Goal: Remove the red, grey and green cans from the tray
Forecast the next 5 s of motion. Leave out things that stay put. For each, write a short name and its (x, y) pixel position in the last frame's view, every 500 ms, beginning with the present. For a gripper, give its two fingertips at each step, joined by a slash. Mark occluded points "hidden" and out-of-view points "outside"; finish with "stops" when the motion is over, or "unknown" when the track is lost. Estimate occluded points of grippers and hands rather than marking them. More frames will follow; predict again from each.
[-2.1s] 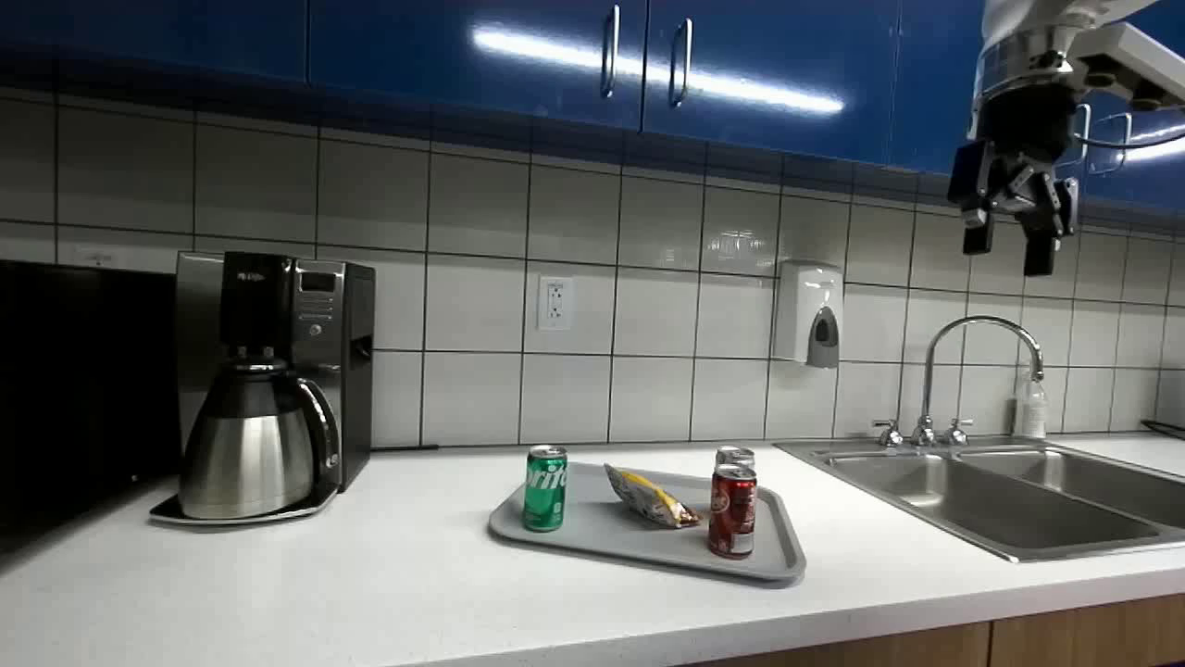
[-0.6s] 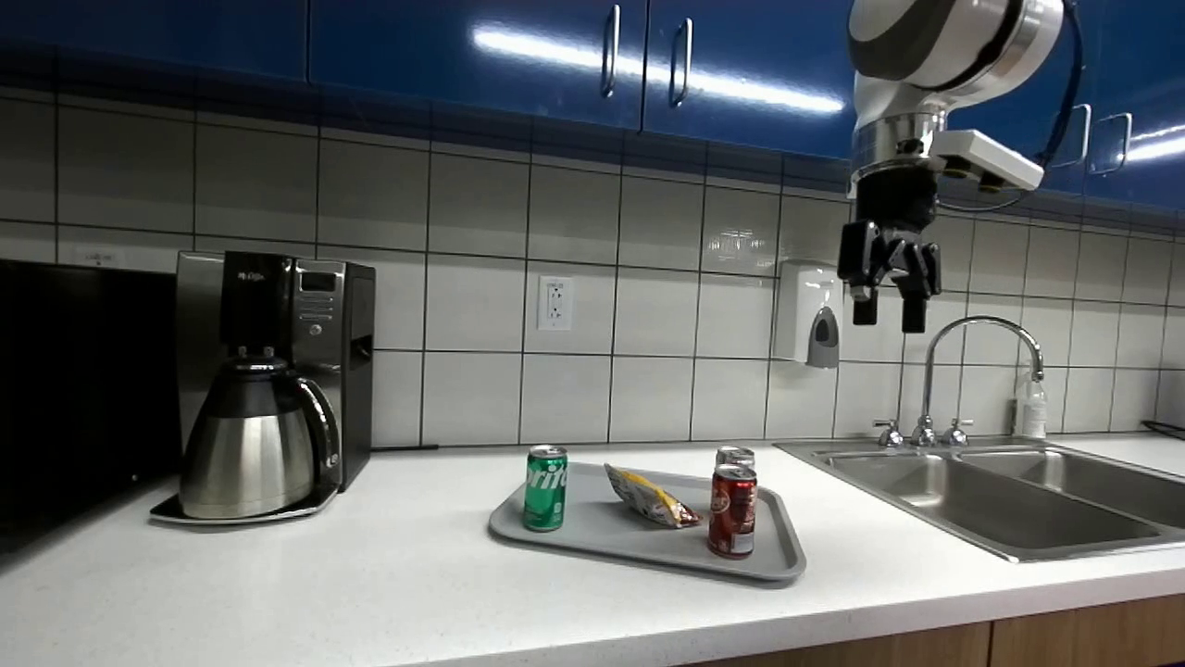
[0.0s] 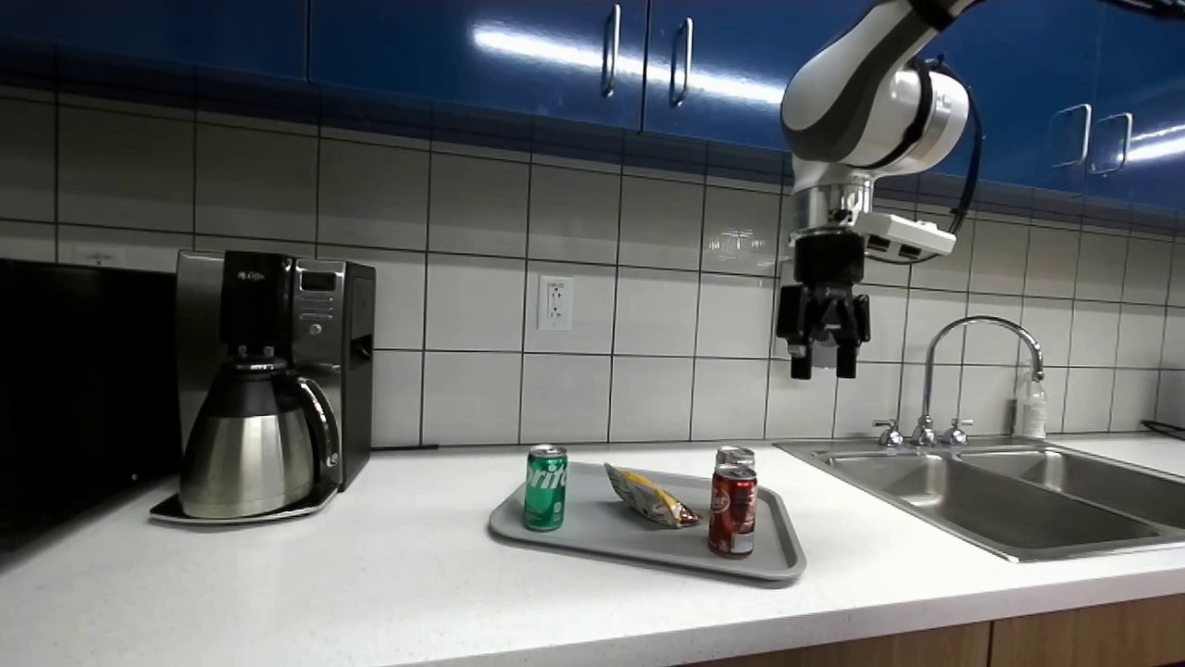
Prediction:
red soda can: (733, 511) (733, 511) (733, 511) (733, 511) (733, 511) (733, 511) (733, 511) (733, 511) (732, 504) (742, 478) (793, 457)
gripper: (842, 378)/(805, 380) (812, 409)/(773, 412) (794, 429)/(755, 434) (770, 438)/(730, 446) (763, 451)/(723, 461) (756, 466)/(715, 477) (753, 479)/(713, 492) (750, 490)/(714, 503) (745, 496)/(718, 505) (756, 466)/(729, 473) (807, 443)/(780, 448)

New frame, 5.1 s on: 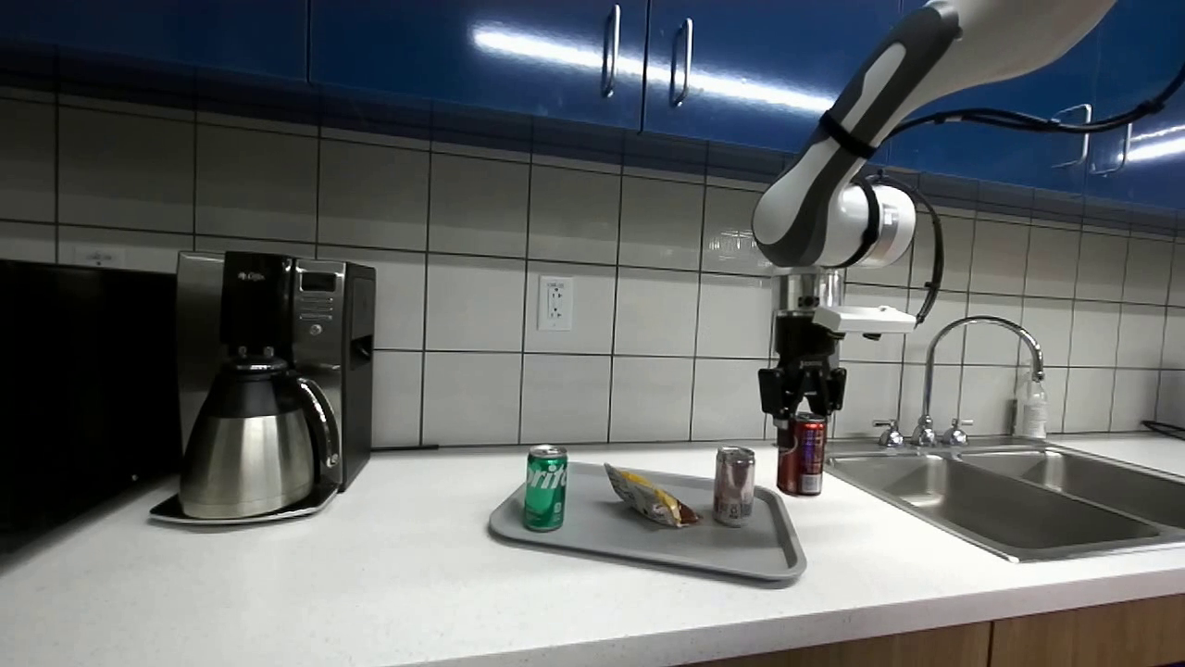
red soda can: (800, 454) (844, 459) (858, 482) (861, 498) stops
gripper: (815, 442)/(788, 447) (862, 445)/(833, 450) (875, 471)/(846, 476) (877, 487)/(848, 493) (875, 464)/(833, 472) (851, 420)/(812, 427) (810, 410)/(773, 417) (792, 410)/(755, 416) (793, 410)/(756, 417) (785, 417)/(747, 424) (769, 429)/(731, 436)

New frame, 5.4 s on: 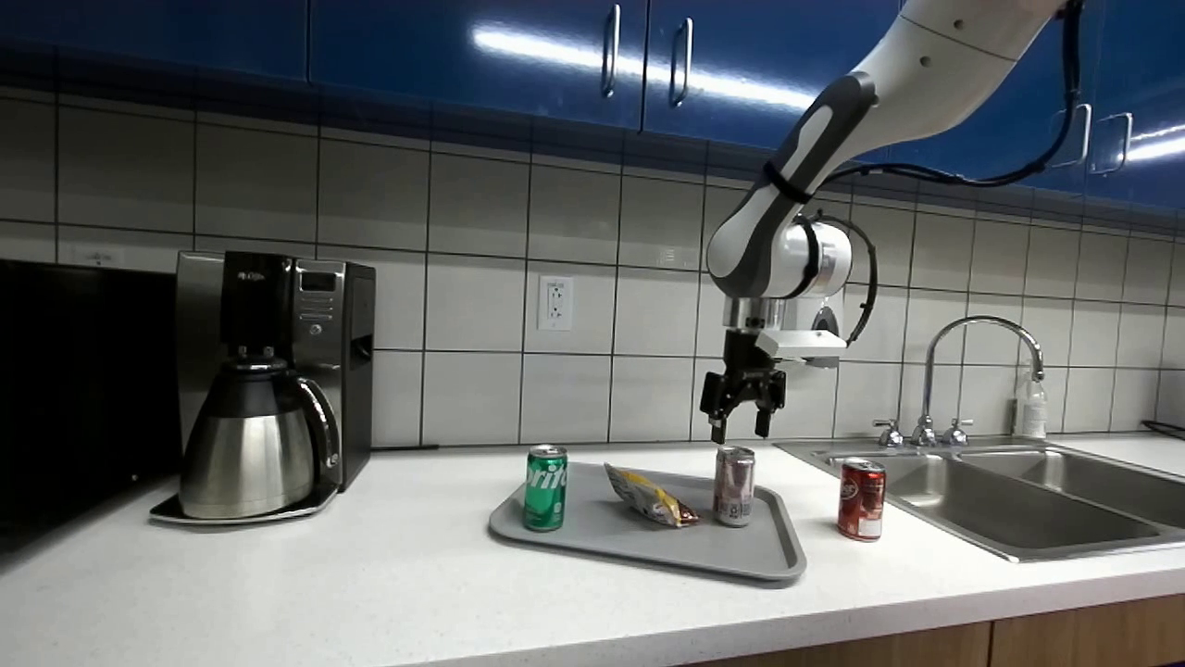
grey soda can: (733, 485) (733, 485) (733, 485) (733, 485) (733, 485) (737, 485) (744, 477) (766, 445) (787, 447) (808, 449) (821, 454)
gripper: (759, 435)/(721, 443) (753, 447)/(715, 455) (753, 456)/(714, 466) (755, 468)/(717, 479) (755, 474)/(718, 485) (748, 479)/(722, 487) (754, 471)/(728, 478) (778, 440)/(752, 446) (803, 426)/(776, 431) (827, 434)/(798, 438) (839, 455)/(808, 459)

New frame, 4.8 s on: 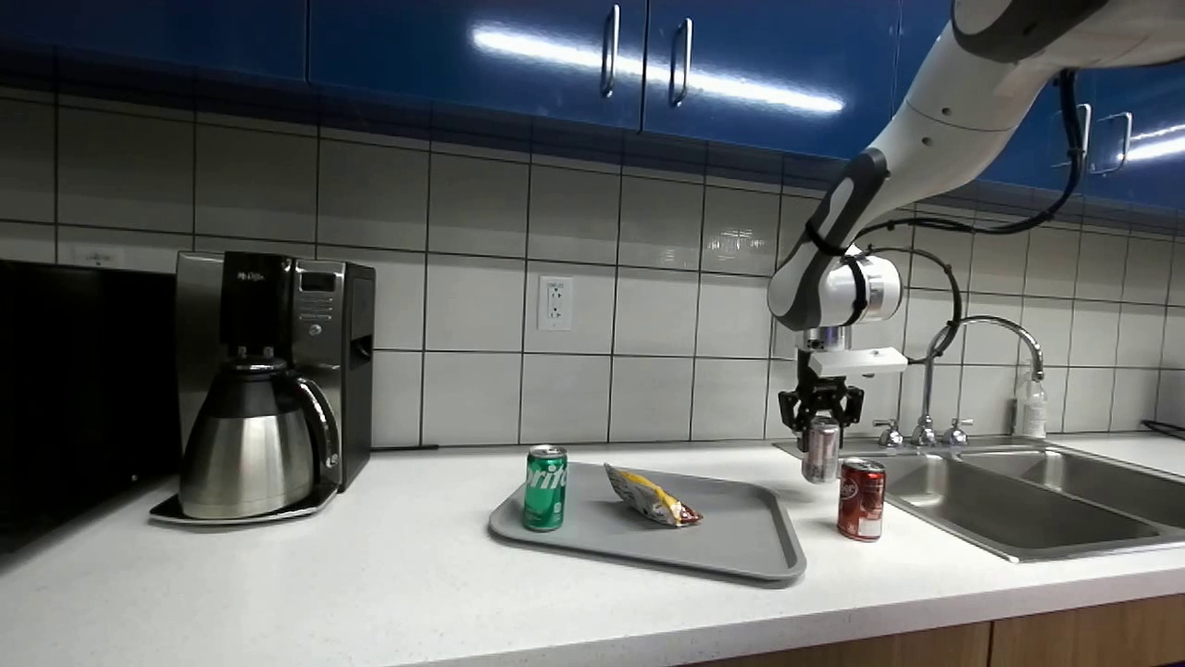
gripper: (835, 446)/(805, 450) (839, 463)/(808, 466) (843, 461)/(803, 465) (844, 451)/(797, 456) (840, 431)/(794, 437) (836, 415)/(790, 421) (815, 406)/(770, 412) (771, 408)/(728, 415) (726, 409)/(683, 416) (700, 410)/(656, 417) (701, 410)/(656, 417)

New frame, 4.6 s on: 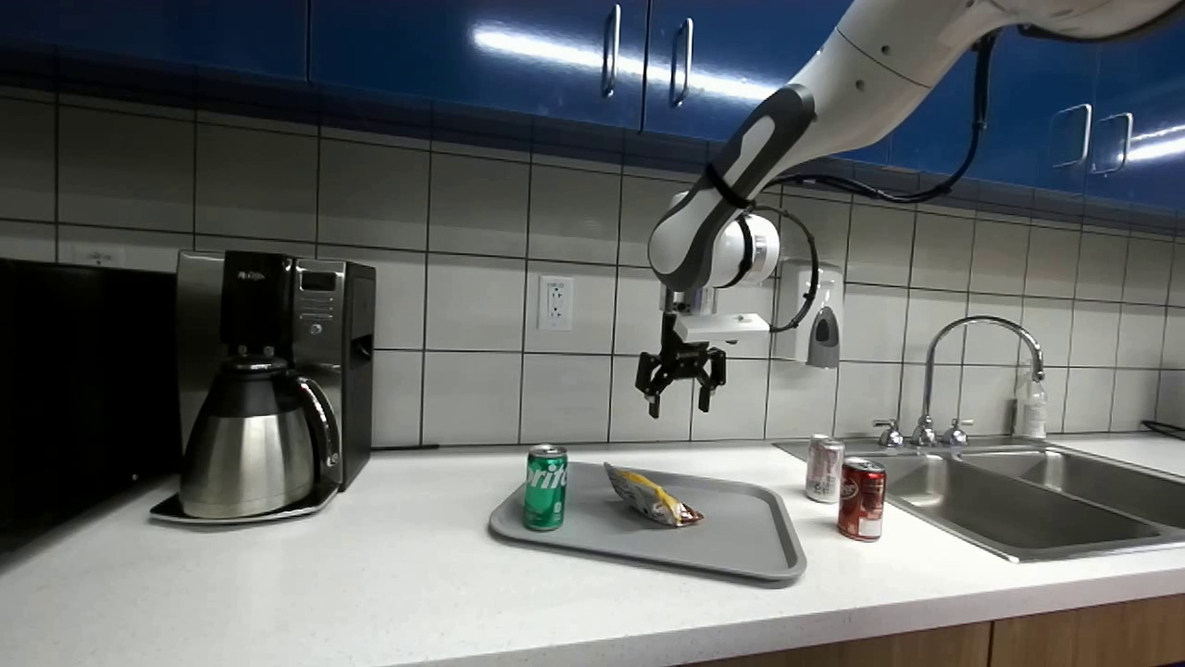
gripper: (701, 410)/(656, 417) (701, 410)/(656, 417) (700, 410)/(656, 418) (685, 408)/(640, 417) (665, 407)/(616, 414) (642, 411)/(591, 416) (613, 416)/(560, 421) (589, 415)/(534, 418) (574, 427)/(518, 429) (573, 439)/(517, 443) (578, 457)/(521, 462)

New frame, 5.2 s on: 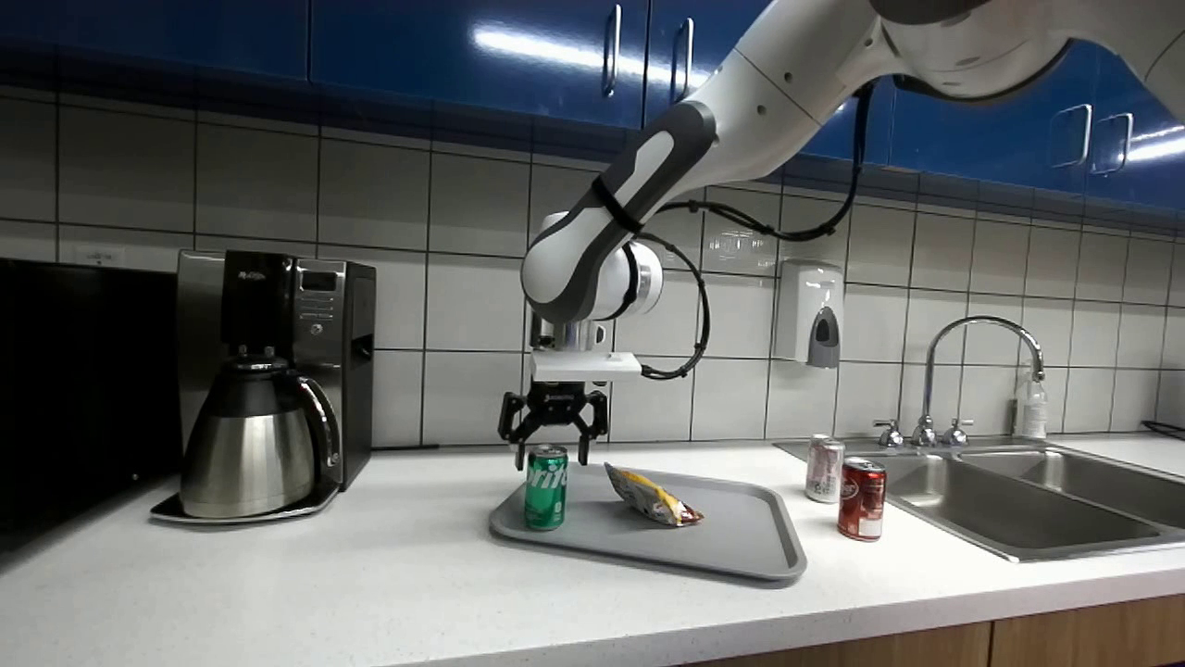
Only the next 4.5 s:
green soda can: (544, 487) (544, 487) (544, 487) (547, 487) (548, 486) (538, 478) (522, 464) (507, 455) (497, 461) (487, 467)
gripper: (579, 462)/(523, 468) (579, 467)/(523, 474) (577, 471)/(521, 478) (573, 474)/(525, 480) (567, 477)/(530, 482) (563, 464)/(526, 469) (546, 448)/(510, 452) (522, 446)/(486, 451) (512, 450)/(476, 456) (504, 458)/(469, 465)

